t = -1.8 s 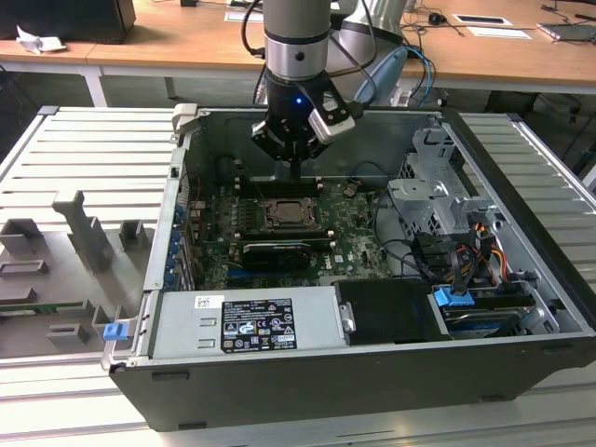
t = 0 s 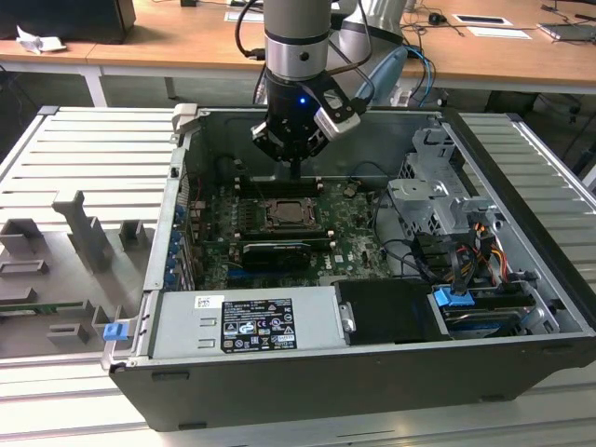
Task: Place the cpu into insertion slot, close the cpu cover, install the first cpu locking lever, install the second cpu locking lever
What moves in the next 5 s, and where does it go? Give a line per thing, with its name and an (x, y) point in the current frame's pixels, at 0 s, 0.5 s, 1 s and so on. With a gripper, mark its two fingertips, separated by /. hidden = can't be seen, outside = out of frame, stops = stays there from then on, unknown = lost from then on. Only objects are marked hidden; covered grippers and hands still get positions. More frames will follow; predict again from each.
gripper: (294, 180)/(294, 180) (294, 180)/(293, 180) (293, 179)/(293, 180) (291, 179)/(291, 180) (290, 185)/(290, 185) (291, 188)/(290, 188) (291, 188)/(290, 188) (286, 189)/(285, 189) (283, 190)/(283, 190) (275, 190)/(275, 190) (276, 192)/(275, 192)

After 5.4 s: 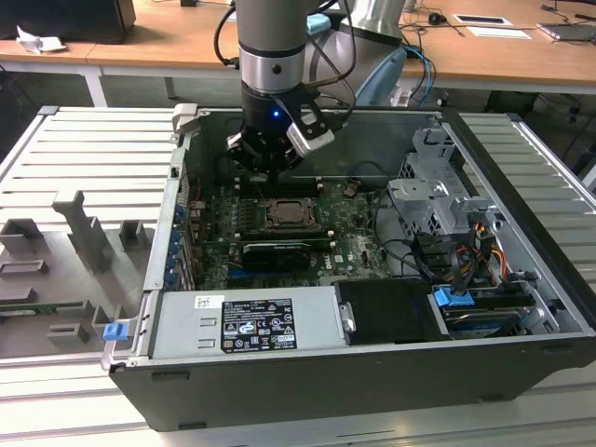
gripper: (272, 192)/(272, 192) (271, 192)/(271, 192) (267, 192)/(267, 192) (265, 192)/(265, 192) (262, 192)/(262, 193) (262, 193)/(261, 193) (252, 193)/(252, 193) (247, 192)/(246, 192) (244, 190)/(244, 190) (243, 189)/(243, 189) (243, 186)/(242, 186)

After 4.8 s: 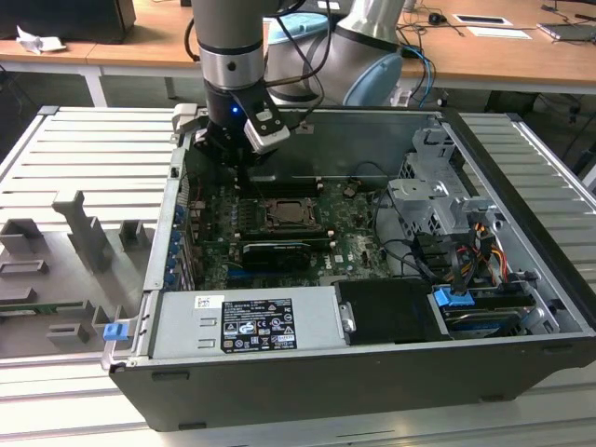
gripper: (243, 187)/(242, 187) (243, 184)/(242, 184) (249, 183)/(249, 183) (250, 183)/(250, 183) (251, 183)/(250, 183) (251, 183)/(251, 183) (252, 183)/(252, 183) (253, 183)/(253, 183) stops

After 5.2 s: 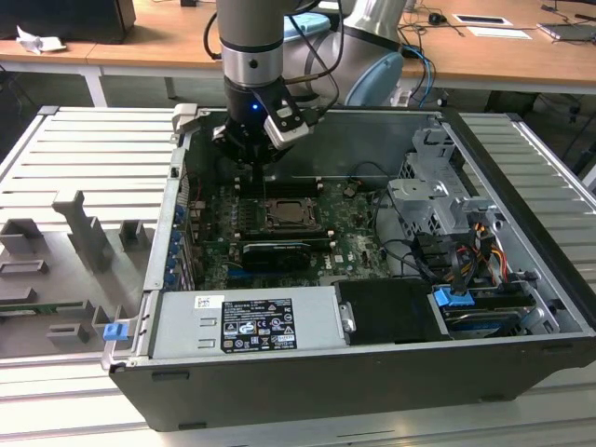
metal CPU locking lever: (264, 186) (266, 186) (273, 188) (284, 191) stops
gripper: (258, 183)/(257, 183) (259, 183)/(259, 183) (261, 183)/(261, 183) (262, 183)/(262, 183) (264, 183)/(264, 183) (265, 183)/(265, 183) (267, 183)/(267, 183) (268, 183)/(268, 183) (270, 183)/(269, 183) stops

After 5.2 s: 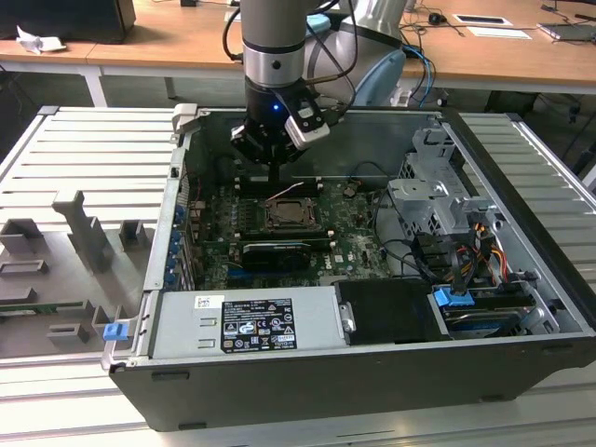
gripper: (274, 183)/(273, 183) (276, 183)/(275, 183) (277, 184)/(276, 184) (276, 184)/(276, 184) (276, 187)/(276, 187) (276, 189)/(276, 189) (279, 190)/(278, 190) (284, 188)/(283, 188) (287, 188)/(287, 188) (290, 190)/(290, 190) (294, 192)/(294, 192)

